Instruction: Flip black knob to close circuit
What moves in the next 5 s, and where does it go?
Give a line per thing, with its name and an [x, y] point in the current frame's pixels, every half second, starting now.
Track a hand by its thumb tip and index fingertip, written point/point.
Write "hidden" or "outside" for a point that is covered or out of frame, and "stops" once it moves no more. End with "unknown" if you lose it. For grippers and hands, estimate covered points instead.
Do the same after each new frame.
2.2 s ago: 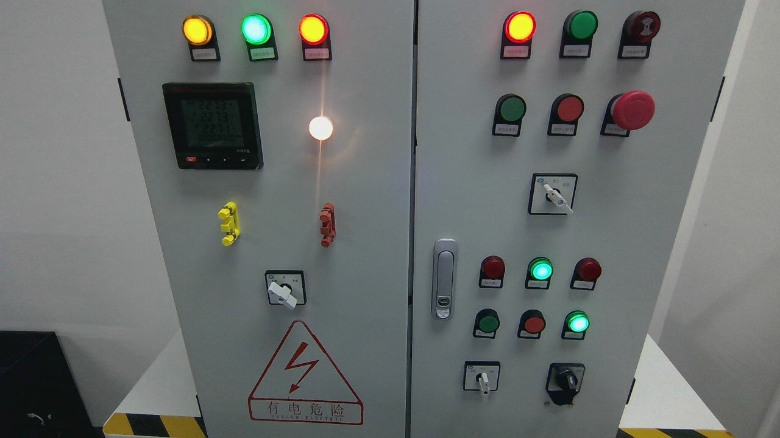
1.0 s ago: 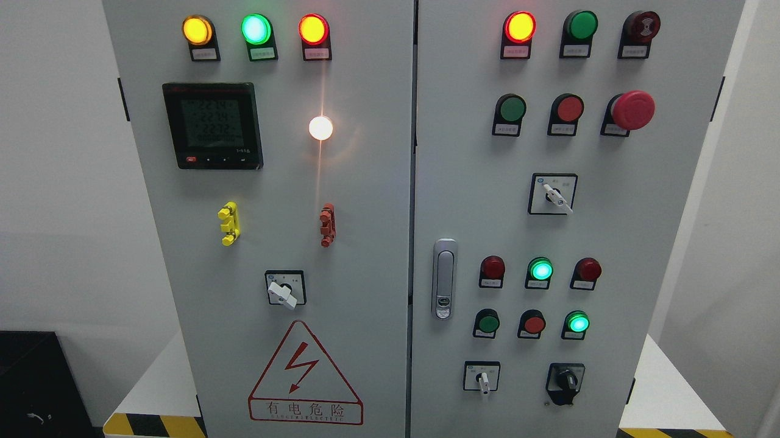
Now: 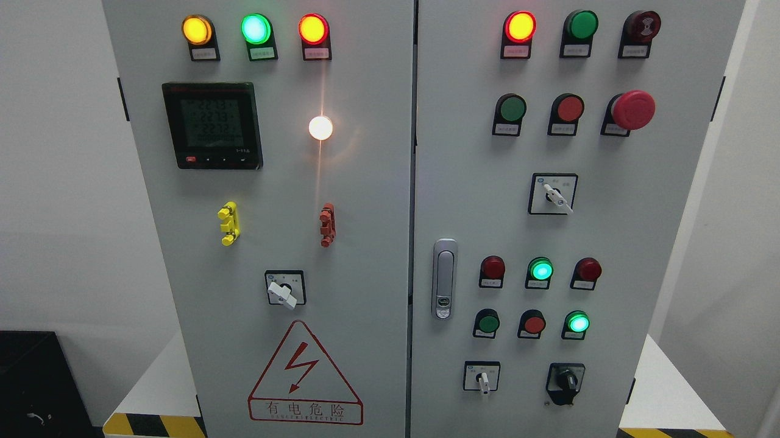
right robot hand: outside outside outside outside outside outside outside outside [542, 434]/[587, 431] [545, 418]/[592, 419] [548, 405]/[597, 407]

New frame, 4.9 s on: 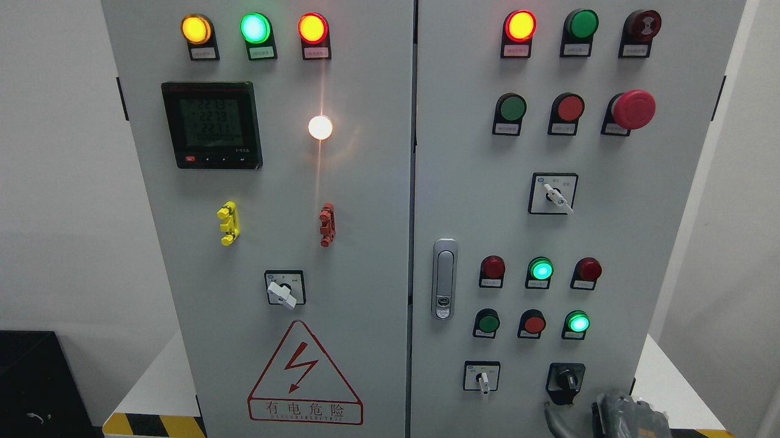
right robot hand: [547, 405]/[596, 409] [551, 402]/[600, 400] [554, 393]/[602, 394] [553, 388]/[603, 391] [553, 388]/[604, 389] [556, 392]/[609, 391] [559, 393]/[611, 392] [562, 396]/[613, 392] [566, 397]/[616, 391] stops

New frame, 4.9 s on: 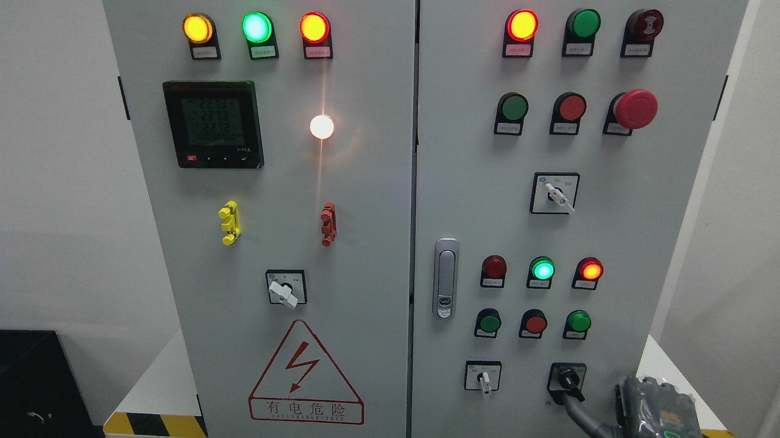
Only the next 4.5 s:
right robot hand: [569, 398]/[619, 391] [570, 398]/[620, 391] [570, 398]/[620, 391] [571, 398]/[621, 390] [569, 397]/[617, 390] [559, 396]/[608, 391] [550, 397]/[599, 393] [546, 407]/[596, 406] [547, 420]/[587, 431] [546, 435]/[577, 420]

